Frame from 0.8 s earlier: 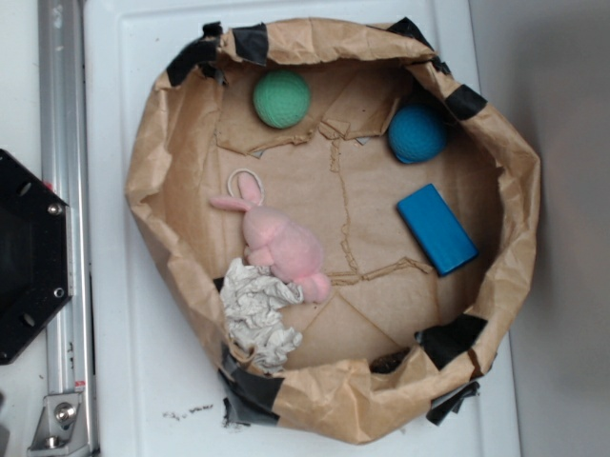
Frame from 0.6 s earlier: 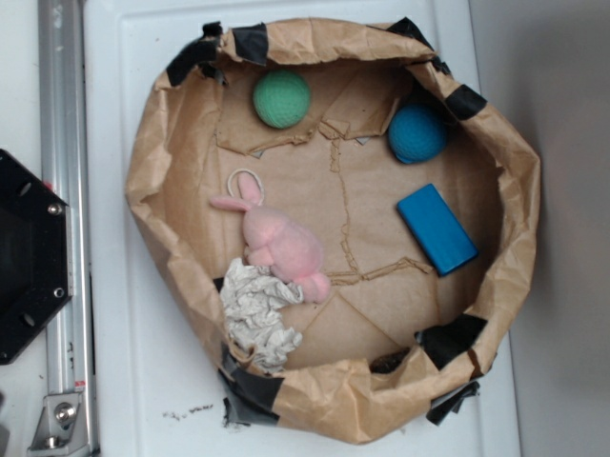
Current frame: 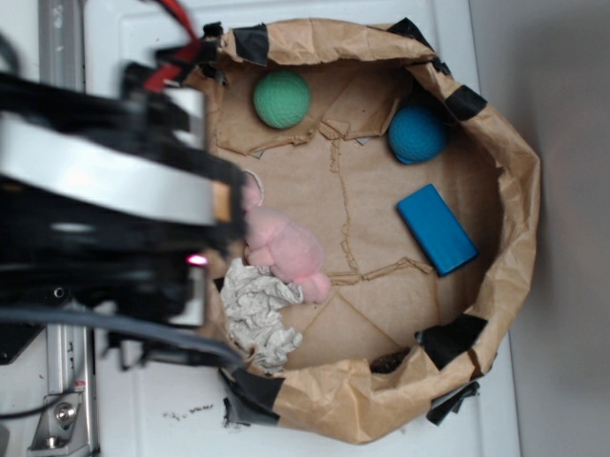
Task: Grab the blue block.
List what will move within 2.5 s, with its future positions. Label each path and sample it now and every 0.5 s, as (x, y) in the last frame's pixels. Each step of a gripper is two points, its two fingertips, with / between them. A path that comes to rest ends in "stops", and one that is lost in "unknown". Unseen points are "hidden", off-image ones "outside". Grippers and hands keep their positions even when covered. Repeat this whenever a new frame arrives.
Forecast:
robot's right gripper: (194, 168)/(188, 294) (388, 175)/(347, 266) (449, 189)/(401, 263) (482, 221)/(428, 289) (441, 273)/(399, 323) (410, 262)/(371, 310)

